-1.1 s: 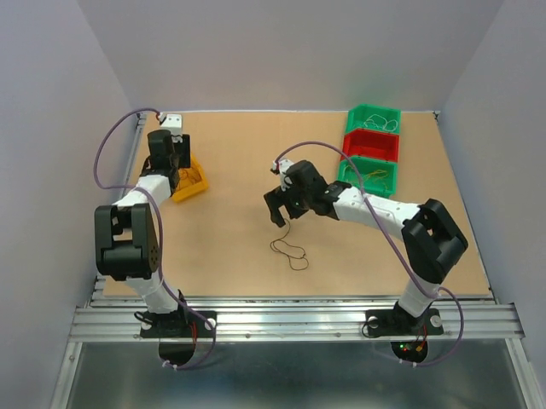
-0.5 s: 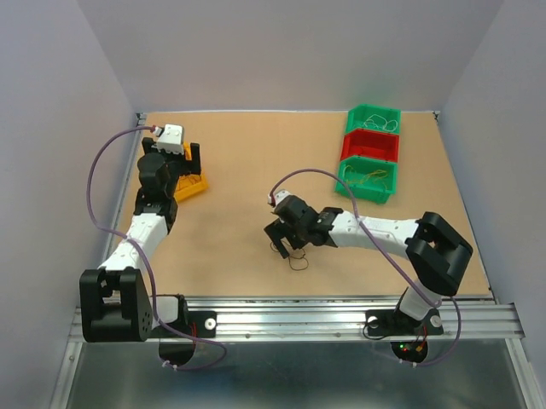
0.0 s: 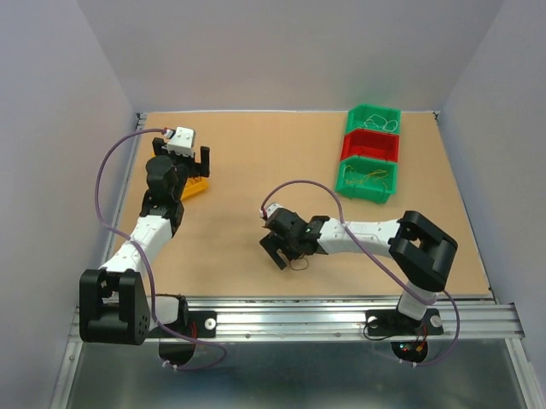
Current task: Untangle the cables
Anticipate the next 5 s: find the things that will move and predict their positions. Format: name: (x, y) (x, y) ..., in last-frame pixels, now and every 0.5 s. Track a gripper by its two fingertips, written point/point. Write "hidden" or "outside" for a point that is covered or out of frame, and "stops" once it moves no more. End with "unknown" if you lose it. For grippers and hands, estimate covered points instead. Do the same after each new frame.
thin dark cable: (289, 248) (288, 249) (309, 176) (337, 126) hidden (394, 135) hidden hidden hidden hidden (373, 146)
robot's right gripper: (280, 258)/(299, 242) (287, 246)/(287, 246) (309, 174)/(309, 174) (345, 117)/(345, 117) (372, 124)/(372, 124) (375, 134)/(375, 134) (373, 147)/(373, 147) (357, 144)/(357, 144) (372, 145)/(372, 145) (376, 143)/(380, 146) (386, 124)/(397, 131)

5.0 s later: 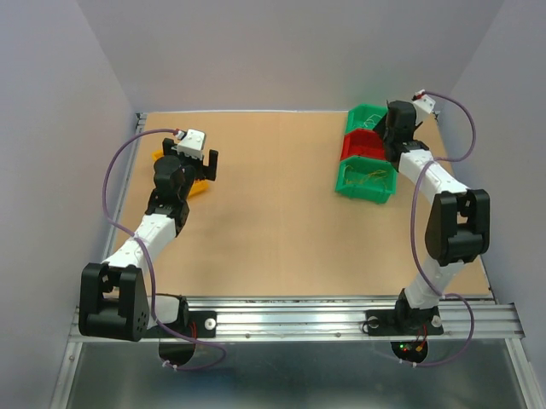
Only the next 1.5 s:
robot's left gripper: (185, 147)/(214, 155) (177, 148)/(206, 154) (174, 149)/(204, 157) (161, 184)/(194, 191)
robot's right gripper: (386, 124)/(397, 131) (343, 144)/(366, 148) (342, 159)/(365, 154) (362, 179)/(386, 177)

